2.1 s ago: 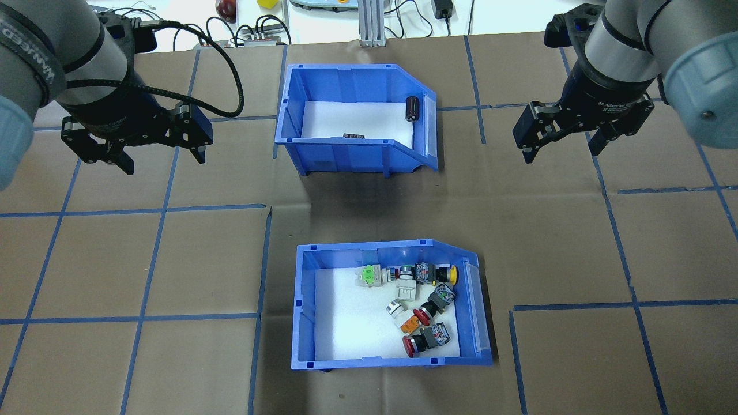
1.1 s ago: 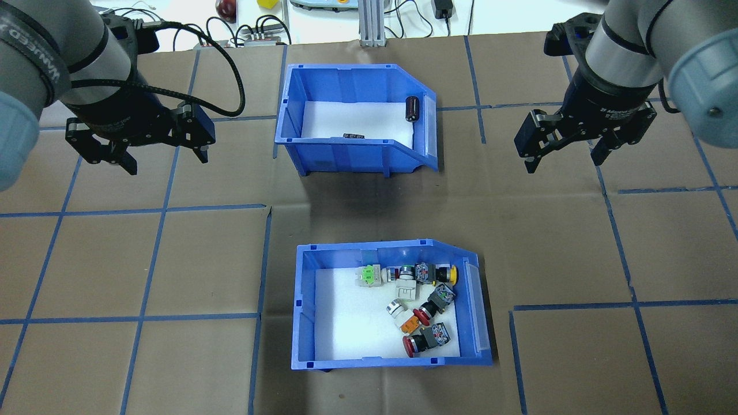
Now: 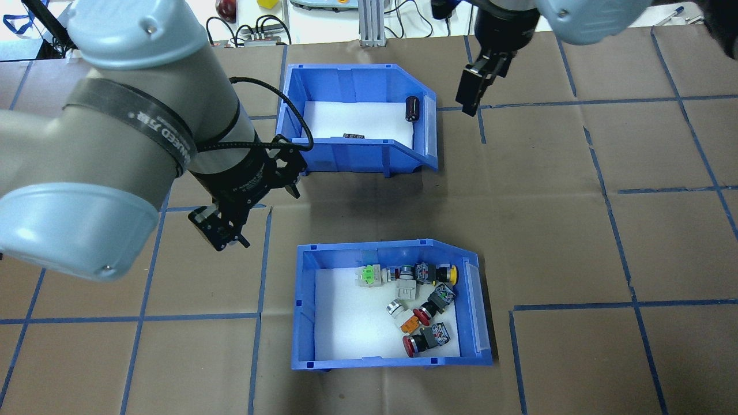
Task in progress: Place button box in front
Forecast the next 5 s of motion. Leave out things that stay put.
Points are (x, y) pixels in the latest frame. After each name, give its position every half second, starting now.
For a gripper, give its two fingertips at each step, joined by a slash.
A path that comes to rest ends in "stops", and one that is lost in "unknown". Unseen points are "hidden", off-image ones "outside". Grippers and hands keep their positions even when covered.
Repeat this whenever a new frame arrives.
blue bin with push buttons: (391, 304) (391, 304) (391, 304) (391, 304) (391, 304) (391, 302) (384, 280) (338, 220) (332, 151) (358, 104) (376, 105)
blue bin with black capacitors: (357, 120) (357, 120) (357, 120) (357, 120) (357, 119) (360, 113) (408, 59) (499, 31) (583, 58) (628, 120) (635, 141)
robot's left gripper: (244, 241)/(290, 197) (309, 306)/(330, 250) (368, 366)/(373, 305) (369, 401)/(371, 341) (374, 383)/(374, 361) (382, 361)/(382, 361) (374, 338)/(374, 338) (328, 280)/(328, 280) (319, 200)/(319, 200) (348, 145)/(348, 145) (370, 142)/(370, 142)
robot's right gripper: (468, 111)/(497, 75) (380, 107)/(395, 69) (333, 141)/(341, 106) (329, 169)/(335, 138) (338, 159)/(338, 156) (342, 143)/(342, 141) (395, 85)/(395, 83) (489, 54)/(488, 52) (584, 87)/(583, 84) (639, 155)/(638, 152) (646, 185)/(645, 182)

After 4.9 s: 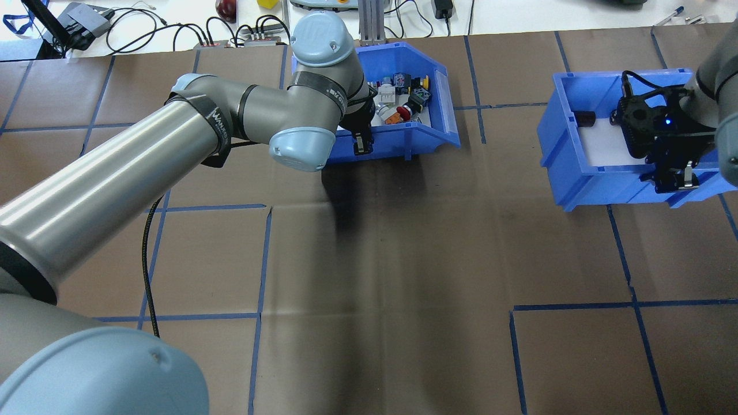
blue bin with push buttons: (375, 104) (387, 111) (389, 120) stops
blue bin with black capacitors: (635, 139) (631, 151) (627, 162) (625, 172) (620, 204) (595, 228) (536, 246) (474, 259) (427, 274) (422, 285) (423, 287)
robot's left gripper: (368, 142)/(368, 142) (383, 149)/(383, 149) (383, 170)/(382, 134) (374, 170)/(374, 131) (317, 170)/(338, 130) (221, 170)/(275, 144) (209, 157)/(266, 156) (216, 158)/(270, 161) (200, 157)/(254, 166) (183, 160)/(239, 168) (161, 170)/(217, 176)
robot's right gripper: (646, 182)/(645, 179) (644, 197)/(643, 194) (639, 206)/(638, 203) (636, 216)/(635, 213) (625, 251)/(624, 248) (592, 281)/(591, 277) (525, 304)/(524, 299) (455, 320)/(455, 314) (413, 335)/(412, 326) (409, 363)/(406, 307) (412, 350)/(410, 291)

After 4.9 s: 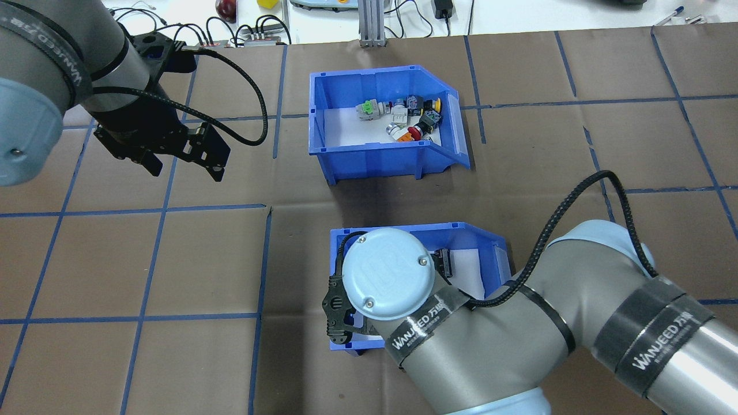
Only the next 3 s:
robot's left gripper: (162, 170)/(218, 176) (158, 164)/(216, 169) (152, 157)/(211, 163) (150, 155)/(210, 161) (150, 155)/(209, 161) (150, 156)/(209, 162) (145, 161)/(205, 168)
robot's right gripper: (411, 351)/(409, 293) (432, 302)/(441, 245) (492, 229)/(525, 186) (524, 161)/(581, 143) (529, 153)/(592, 148) (529, 152)/(594, 151) (528, 155)/(593, 155)

